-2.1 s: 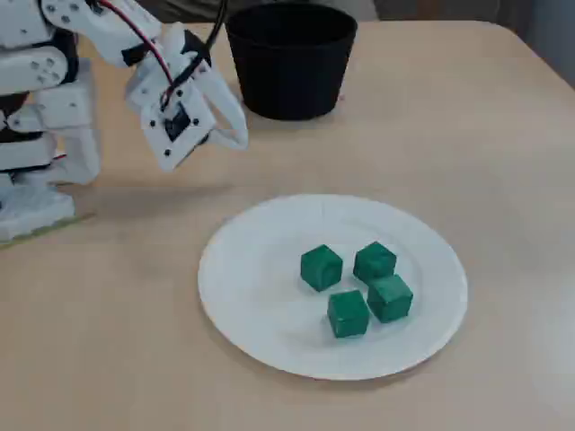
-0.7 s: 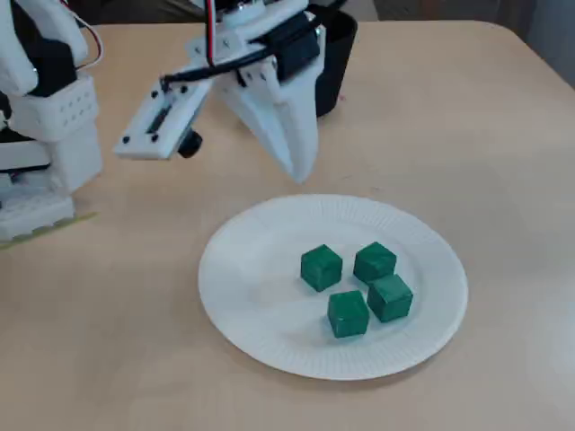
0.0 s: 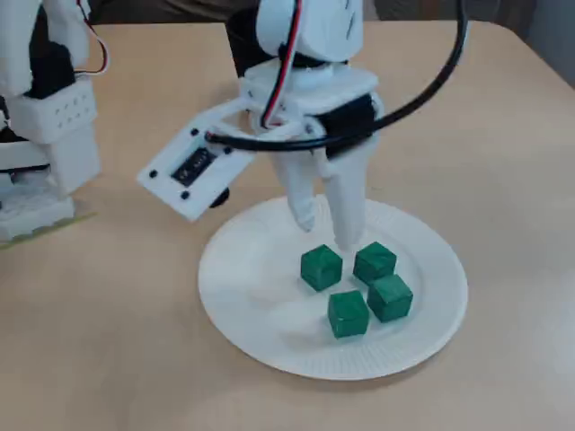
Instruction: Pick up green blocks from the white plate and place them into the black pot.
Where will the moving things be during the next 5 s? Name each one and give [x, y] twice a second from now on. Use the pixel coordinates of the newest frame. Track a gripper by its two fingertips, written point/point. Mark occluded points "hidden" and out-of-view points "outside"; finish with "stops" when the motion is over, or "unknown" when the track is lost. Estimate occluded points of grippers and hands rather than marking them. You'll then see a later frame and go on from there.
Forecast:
green block: [348, 314] [348, 314] [348, 314] [359, 294] [424, 242] hidden hidden [280, 4] hidden hidden hidden
gripper: [310, 236]/[342, 256] [305, 274]/[344, 311] [306, 283]/[338, 321] [334, 312]/[348, 328] [459, 186]/[488, 184] outside outside [280, 19]/[291, 9] [301, 6]/outside [333, 92]/[334, 92] [325, 179]/[325, 178]

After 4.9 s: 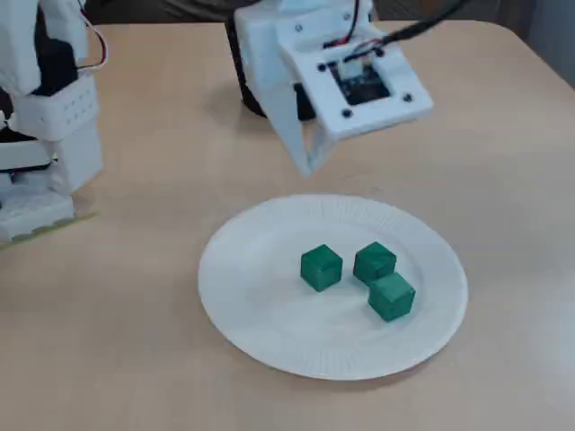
green block: [392, 297] [392, 297] [392, 297] [392, 297] [384, 301] [419, 243] [464, 176] hidden hidden hidden hidden
gripper: [314, 171]/[315, 171] [324, 241]/[324, 241] [340, 268]/[399, 250] [365, 289]/[425, 268] [363, 305]/[415, 287] [372, 308]/[394, 301] [442, 4]/outside outside [292, 12]/outside [301, 1]/outside [313, 91]/[313, 91]

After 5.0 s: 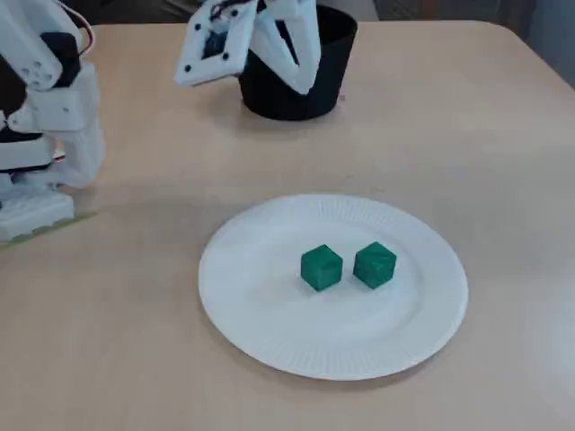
green block: [375, 265] [375, 265] [375, 265] [376, 265] [380, 265] [378, 258] [373, 252] hidden hidden hidden [279, 30]
gripper: [313, 91]/[313, 91] [269, 164]/[273, 166] [276, 178]/[335, 217] [299, 214]/[357, 259] [318, 236]/[366, 275] [342, 243]/[380, 268] [354, 248]/[372, 259] [476, 68]/[505, 54] outside outside [276, 35]/[286, 28]

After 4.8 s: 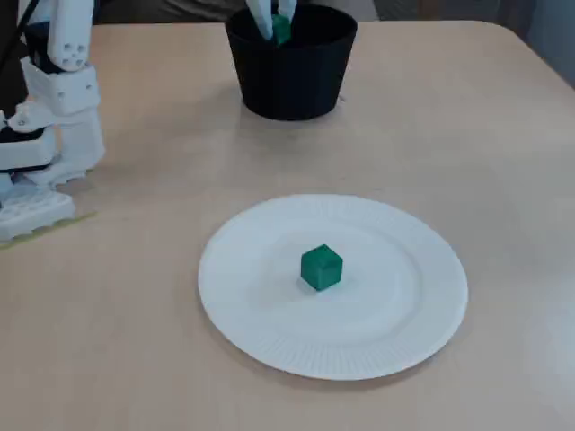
green block: [322, 268] [322, 268] [322, 268] [322, 268] [322, 268] [328, 258] [340, 242] [351, 226] hidden hidden hidden
gripper: [277, 36]/[287, 29] [278, 13]/outside outside [303, 108]/[303, 108] [271, 196]/[271, 196] [272, 222]/[334, 245] [283, 247]/[346, 280] [309, 268]/[327, 278] [412, 7]/outside outside outside

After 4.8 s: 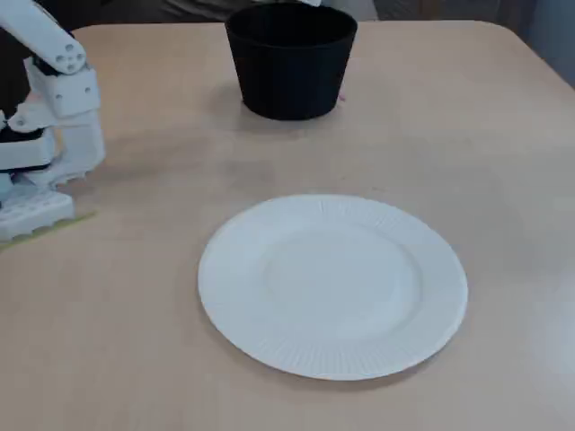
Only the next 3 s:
gripper: outside outside outside [256, 115]/[256, 115] [242, 153]/[242, 153] stops

